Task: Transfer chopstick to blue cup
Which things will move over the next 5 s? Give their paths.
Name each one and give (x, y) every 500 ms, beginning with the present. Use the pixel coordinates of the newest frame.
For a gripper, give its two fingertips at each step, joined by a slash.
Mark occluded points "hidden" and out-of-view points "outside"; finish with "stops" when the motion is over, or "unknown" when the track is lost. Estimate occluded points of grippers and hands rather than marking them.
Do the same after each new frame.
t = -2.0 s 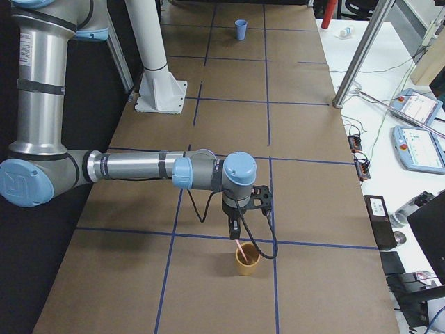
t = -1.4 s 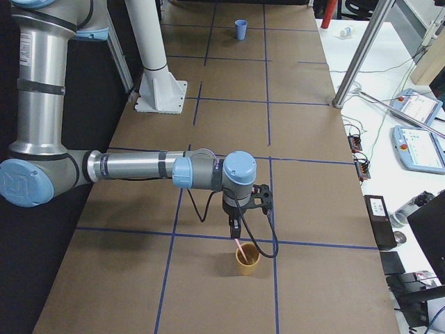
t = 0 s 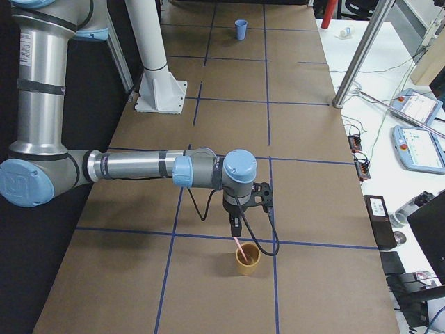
blue cup: (241, 29) (241, 29) (241, 29) (242, 34) (244, 44) (246, 54) (247, 66) (247, 82) (246, 90) stops
robot's left gripper: outside outside/(244, 4) (244, 9)/(243, 14) (242, 16)/(241, 22) (242, 25)/(242, 26) (249, 37)/(249, 38) (244, 65)/(244, 65) (244, 81)/(244, 81) (243, 84)/(243, 84) (242, 81)/(245, 84) (245, 58)/(251, 61)
robot's right gripper: (233, 208)/(235, 232) (233, 207)/(235, 232) (232, 205)/(234, 229) (232, 204)/(234, 228) (232, 204)/(235, 228) (234, 202)/(238, 226) (236, 197)/(239, 221) (234, 195)/(238, 220) (233, 194)/(237, 218) (233, 193)/(237, 216) (233, 201)/(236, 225)

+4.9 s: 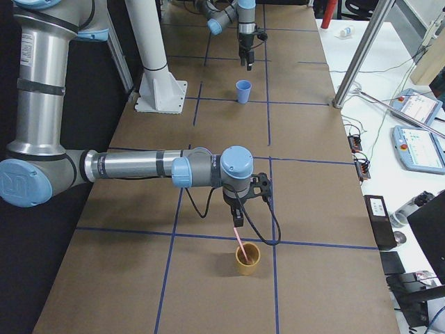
pink chopstick: (241, 246) (239, 252) (241, 253) (244, 253) (244, 252) (246, 247) (244, 219) (241, 182) (239, 147) (241, 120) (242, 93)
tan wooden cup: (248, 259) (248, 259) (248, 259) (248, 259) (248, 259) (252, 255) (254, 250) (255, 245) (256, 241) stops
robot's left gripper: (243, 64)/(249, 68) (246, 49)/(253, 51) (247, 47)/(253, 49) (253, 39)/(259, 42) (255, 34)/(260, 37) stops
robot's right gripper: (233, 199)/(237, 222) (234, 209)/(234, 234) (246, 213)/(241, 237) (243, 223)/(236, 247) (240, 223)/(234, 243) (235, 234)/(234, 238) (235, 228)/(234, 231) (226, 191)/(225, 194) (226, 133)/(225, 136) (239, 80)/(238, 81) (241, 59)/(240, 61)

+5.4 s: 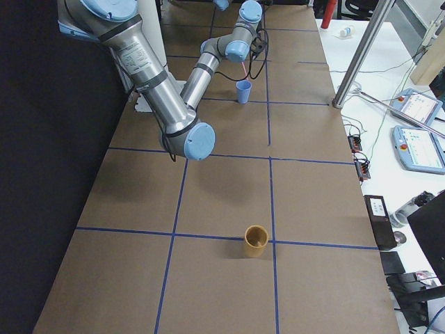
pink chopstick: (244, 69) (243, 74) (241, 79) (240, 85) (239, 85) stops
robot's left gripper: (254, 34)/(259, 37) (253, 34)/(258, 37) (253, 34)/(258, 37) (253, 33)/(257, 37) (252, 23)/(254, 29) (253, 8)/(251, 15) outside/(251, 2) outside outside stops
robot's right gripper: (237, 56)/(236, 57) (237, 57)/(236, 58) (239, 61)/(237, 63) (246, 54)/(237, 64) (266, 71)/(256, 86) (273, 134)/(271, 152) (273, 190)/(278, 211) (253, 207)/(259, 230) (241, 199)/(246, 222) (235, 200)/(242, 223) (231, 202)/(238, 225)

